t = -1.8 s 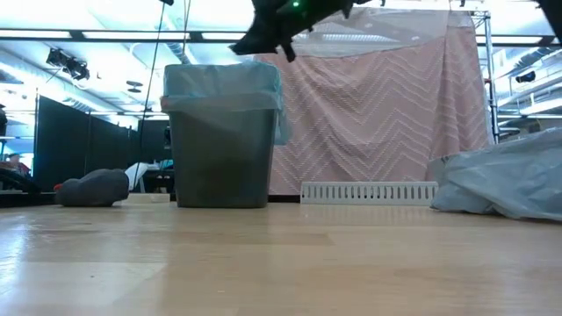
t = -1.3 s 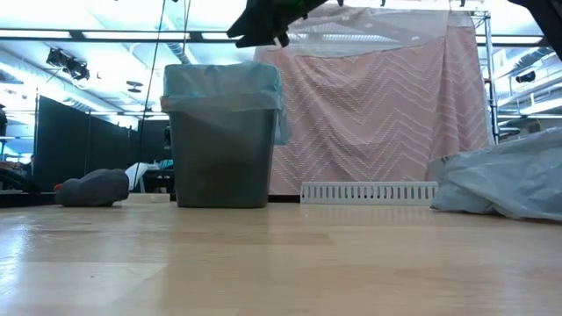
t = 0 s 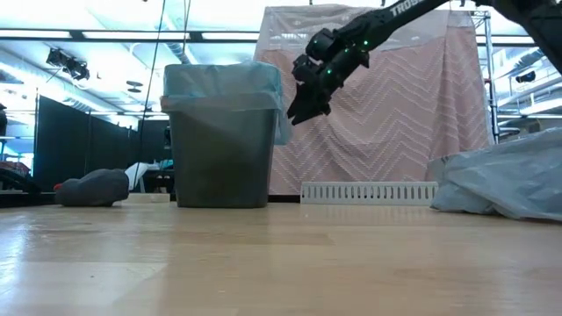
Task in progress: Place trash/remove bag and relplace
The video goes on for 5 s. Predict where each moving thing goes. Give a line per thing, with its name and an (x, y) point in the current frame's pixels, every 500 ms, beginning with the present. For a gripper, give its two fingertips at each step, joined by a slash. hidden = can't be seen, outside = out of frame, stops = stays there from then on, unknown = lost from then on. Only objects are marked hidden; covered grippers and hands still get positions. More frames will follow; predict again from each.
robot's right gripper: (286, 114)/(291, 120) (281, 125)/(286, 130) (279, 129)/(284, 134) (276, 134)/(280, 138) (273, 133)/(275, 134) (280, 129)/(280, 129) (289, 123)/(289, 123) (290, 112)/(290, 116) (282, 129)/(284, 133) (275, 138)/(277, 142) (272, 144)/(272, 144)

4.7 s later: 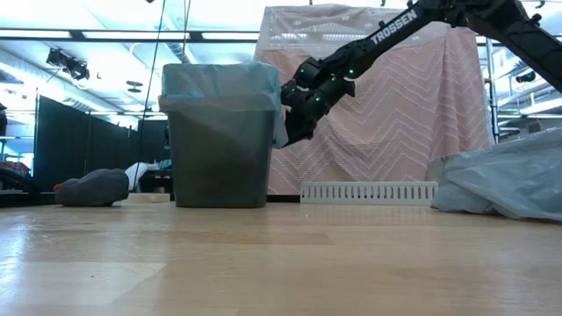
dark gray trash bin: (220, 135) (220, 135) (220, 135) (220, 135) (220, 135) (220, 135) (221, 135) (225, 136) (231, 136) stops
light blue bin liner: (223, 112) (223, 113) (224, 113) (225, 112) (225, 112) (225, 112) (226, 113) (230, 113) (234, 110) (234, 100) (233, 96)
robot's left gripper: outside outside outside outside (160, 31)/(165, 9) (159, 91)/(166, 71) (162, 105)/(170, 87) (169, 112)/(175, 102) (195, 75)/(195, 74) (191, 25)/(191, 24) (187, 12)/(187, 12)
robot's right gripper: (274, 142)/(276, 145) (275, 142)/(275, 142) (283, 116)/(283, 116) (286, 113)/(286, 113) (286, 114)/(286, 114) (286, 114)/(286, 114) (283, 111)/(283, 111) (281, 109)/(281, 109) (281, 109)/(281, 109) (283, 91)/(283, 91) (288, 83)/(288, 83)

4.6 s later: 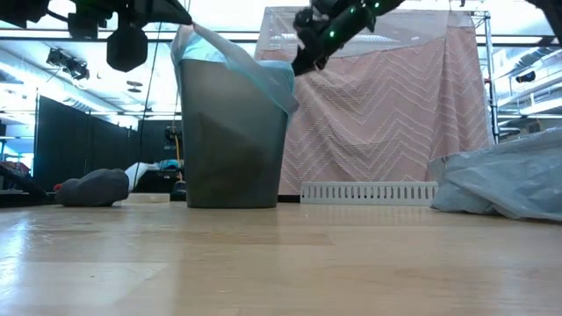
dark gray trash bin: (234, 133) (233, 132) (232, 131) (226, 129) (199, 118) (197, 116) (190, 113) (182, 109) (174, 105) stops
light blue bin liner: (234, 98) (233, 95) (232, 92) (227, 86) (208, 68) (204, 66) (198, 63) (193, 60) (187, 58) stops
robot's left gripper: (190, 20)/(190, 19) (192, 4)/(192, 3) outside outside outside outside outside outside stops
robot's right gripper: (283, 79)/(283, 79) (288, 87)/(288, 87) (288, 118)/(288, 118) (276, 112)/(276, 112) (273, 88)/(273, 88) (282, 79)/(282, 80) (260, 96)/(260, 96) (274, 95)/(274, 95) (302, 111)/(302, 111) (287, 75)/(286, 82) (275, 87)/(276, 98)

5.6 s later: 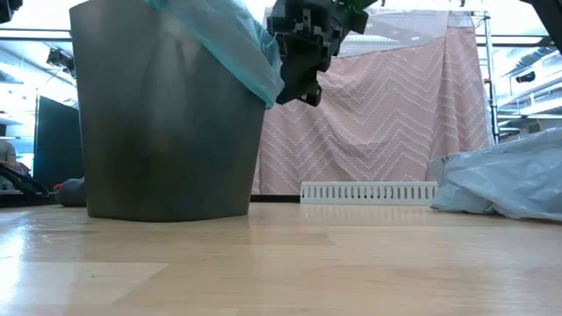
light blue bin liner: (184, 59) (184, 60) (181, 60) (179, 61) (181, 58) (183, 53) (186, 44) (186, 44) (182, 44) (182, 45) (182, 40)
robot's right gripper: (277, 87)/(278, 100) (276, 94)/(277, 107) (267, 95)/(270, 109) (267, 108)/(271, 119) (269, 114)/(269, 114) (275, 65)/(275, 65) (284, 73)/(287, 81) (273, 77)/(279, 92) (261, 88)/(266, 103) (255, 116)/(256, 118) (266, 87)/(266, 87)

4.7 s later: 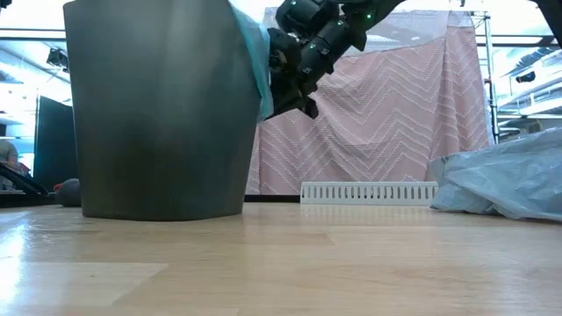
light blue bin liner: (183, 46) (182, 36) stops
robot's right gripper: (258, 119)/(258, 119) (265, 58)/(265, 58) (261, 20)/(261, 20) (264, 25)/(264, 25) (263, 26)/(263, 26) (265, 29)/(265, 29) (264, 28)/(264, 28) (267, 33)/(267, 33) (269, 36)/(269, 36) stops

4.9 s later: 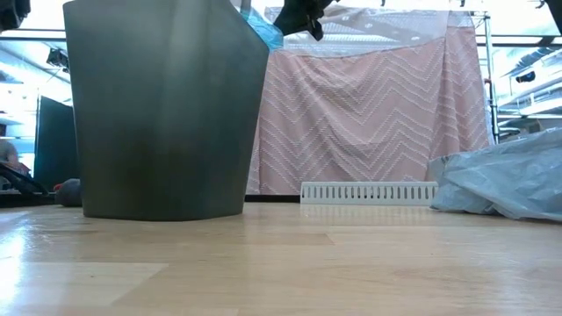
robot's right gripper: (270, 37)/(270, 37) (295, 60)/(295, 60) (311, 68)/(311, 68) (310, 67)/(310, 67) (305, 64)/(305, 64) (301, 61)/(301, 61) stops

